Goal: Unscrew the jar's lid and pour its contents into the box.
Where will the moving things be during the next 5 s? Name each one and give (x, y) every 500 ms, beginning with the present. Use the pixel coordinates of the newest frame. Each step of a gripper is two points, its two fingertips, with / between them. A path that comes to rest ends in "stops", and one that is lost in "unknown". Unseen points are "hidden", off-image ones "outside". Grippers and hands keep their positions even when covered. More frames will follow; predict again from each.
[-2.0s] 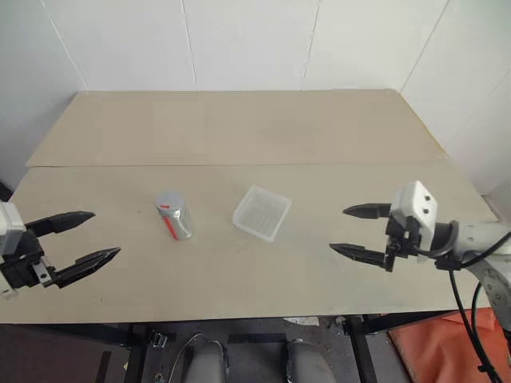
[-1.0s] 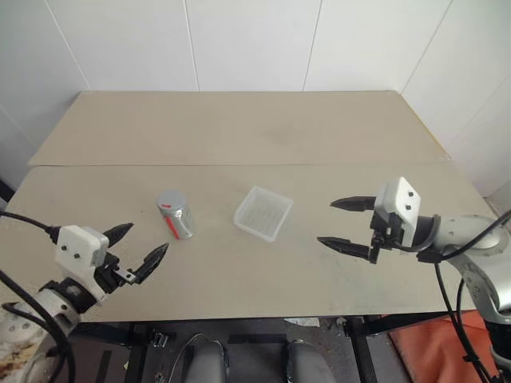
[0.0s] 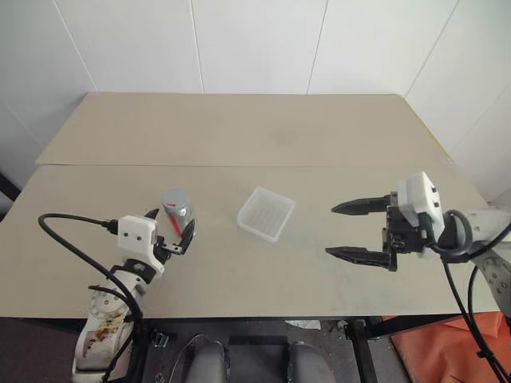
silver jar with red stripe: (177, 217) (177, 217) (187, 210) (203, 198) (219, 186) (231, 184) (235, 184) (237, 188) (242, 203) (232, 196) (243, 189)
grey lid with red mark: (172, 201) (172, 201) (182, 191) (199, 176) (215, 160) (228, 158) (233, 158) (235, 161) (241, 177) (231, 172) (242, 164)
left gripper: (159, 208)/(194, 219) (165, 199)/(201, 209) (180, 190)/(211, 201) (201, 179)/(223, 191) (222, 167)/(235, 181) (237, 166)/(246, 184) (241, 166)/(249, 185) (244, 169)/(251, 190) (252, 184)/(255, 209) (241, 176)/(245, 200) (251, 170)/(256, 192)
right gripper: (331, 211)/(325, 250) (331, 215)/(325, 254) (313, 196)/(303, 234) (280, 166)/(265, 202) (248, 136)/(226, 169) (235, 135)/(212, 163) (231, 140)/(211, 164) (226, 150)/(217, 172) (230, 161)/(239, 192) (248, 141)/(240, 177) (232, 143)/(213, 175)

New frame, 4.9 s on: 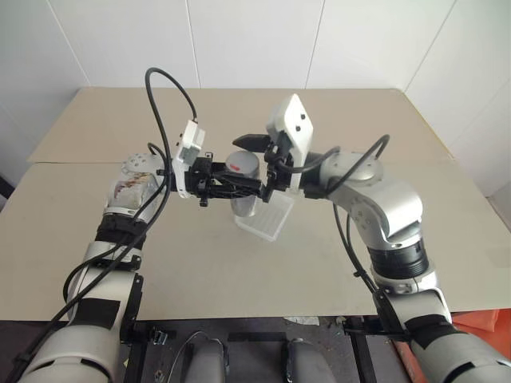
silver jar with red stripe: (244, 189) (242, 188) (226, 194) (241, 188) (241, 189) (239, 190) (239, 190) (240, 190) (240, 190) (240, 189) (235, 186)
grey lid with red mark: (243, 164) (241, 163) (224, 170) (240, 163) (240, 164) (238, 165) (238, 166) (239, 165) (240, 165) (238, 164) (296, 169)
left gripper: (252, 170)/(256, 192) (250, 169)/(255, 191) (235, 174)/(240, 196) (250, 169)/(255, 191) (249, 170)/(254, 192) (247, 171)/(252, 193) (248, 172)/(252, 193) (248, 171)/(253, 193) (248, 171)/(253, 193) (248, 171)/(252, 192) (243, 170)/(248, 191)
right gripper: (232, 143)/(212, 175) (233, 144)/(216, 175) (296, 137)/(277, 162) (232, 132)/(214, 168) (227, 138)/(210, 170) (257, 133)/(238, 165) (269, 125)/(249, 158) (243, 141)/(225, 172) (239, 145)/(221, 175) (235, 150)/(221, 174) (294, 158)/(279, 175)

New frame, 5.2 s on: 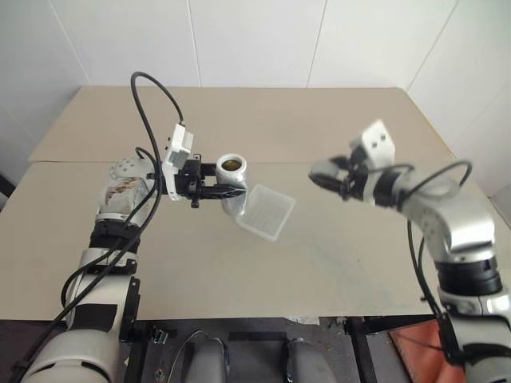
silver jar with red stripe: (232, 184) (233, 172) (255, 160) (270, 162) (258, 150) (246, 146) (272, 157) (265, 162) (234, 157) (217, 174) (215, 184)
grey lid with red mark: (326, 172) (339, 226) stops
small dark piece: hidden hidden hidden hidden hidden hidden (275, 191) (271, 230) (268, 232) stops
left gripper: (240, 169)/(246, 190) (239, 159)/(248, 178) (263, 152)/(267, 168) (280, 160)/(286, 168) (261, 145)/(273, 153) (244, 138)/(258, 149) (280, 157)/(288, 162) (269, 160)/(280, 168) (230, 148)/(247, 159) (205, 162)/(234, 172) (194, 182)/(228, 200)
right gripper: (323, 162)/(308, 176) (336, 215)/(319, 230) (327, 189)/(309, 210) (317, 190)/(301, 211) (318, 190)/(301, 210) (320, 188)/(302, 207) (320, 186)/(302, 205) (320, 182)/(302, 201) (321, 177)/(302, 195) stops

